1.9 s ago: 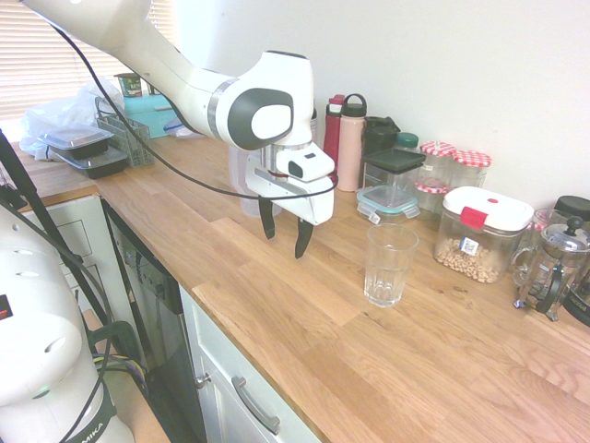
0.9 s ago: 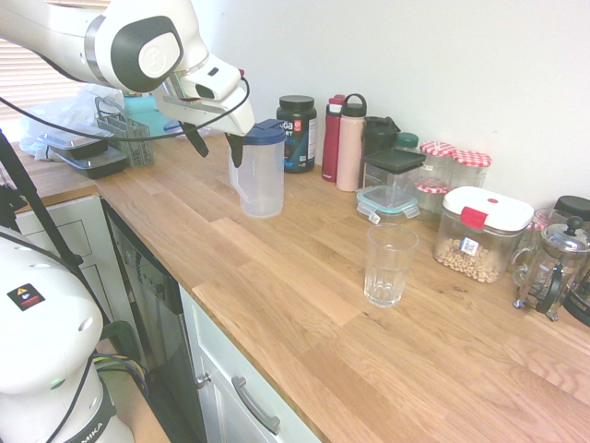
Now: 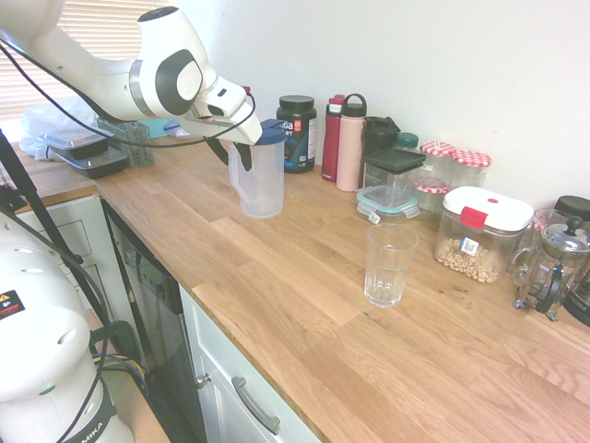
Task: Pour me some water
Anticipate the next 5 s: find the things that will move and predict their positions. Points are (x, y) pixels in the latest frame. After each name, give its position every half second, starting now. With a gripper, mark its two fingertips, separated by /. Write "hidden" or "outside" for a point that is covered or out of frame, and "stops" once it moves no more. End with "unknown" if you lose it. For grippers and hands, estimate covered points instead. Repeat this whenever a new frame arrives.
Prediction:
clear pitcher with blue lid: (258, 170) (259, 169) (265, 165) (265, 173) (264, 181) (339, 233) (425, 293) (469, 250) (444, 258) stops
gripper: (249, 165)/(227, 159) (247, 162)/(236, 160) (250, 161)/(248, 160) (237, 141)/(235, 140) (248, 165)/(245, 165) (299, 214)/(294, 214) (446, 249)/(439, 249) (479, 180)/(473, 181) (442, 189)/(437, 191) (445, 185)/(440, 187) (438, 193)/(433, 195)

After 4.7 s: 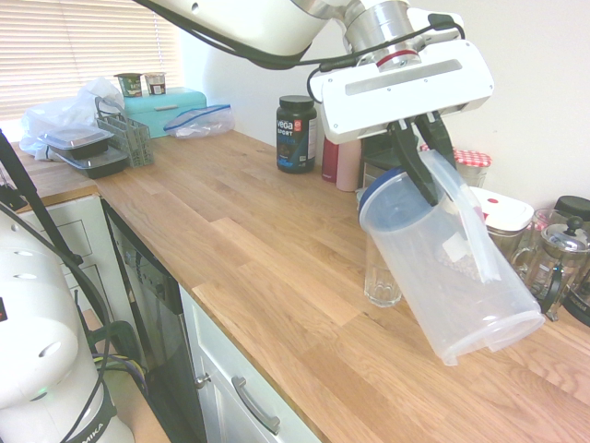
clear pitcher with blue lid: (447, 258) (444, 252) (440, 246) (450, 249) (438, 247) (348, 212) (270, 171) (256, 157) (261, 160) (252, 167) (255, 168)
gripper: (443, 186)/(437, 188) (439, 192)/(434, 194) (442, 194)/(437, 195) (452, 185)/(446, 186) (459, 240)/(453, 239) (335, 203)/(331, 201) (228, 159)/(226, 158) (231, 140)/(229, 140) (246, 152)/(245, 152) (230, 157)/(229, 156) (234, 160)/(233, 160)

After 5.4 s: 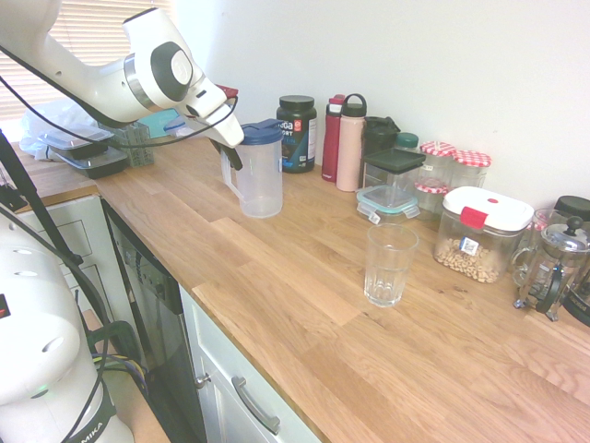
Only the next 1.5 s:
gripper: (236, 162)/(234, 161) (235, 164)/(232, 162) (237, 167)/(224, 162) (237, 171)/(208, 168)

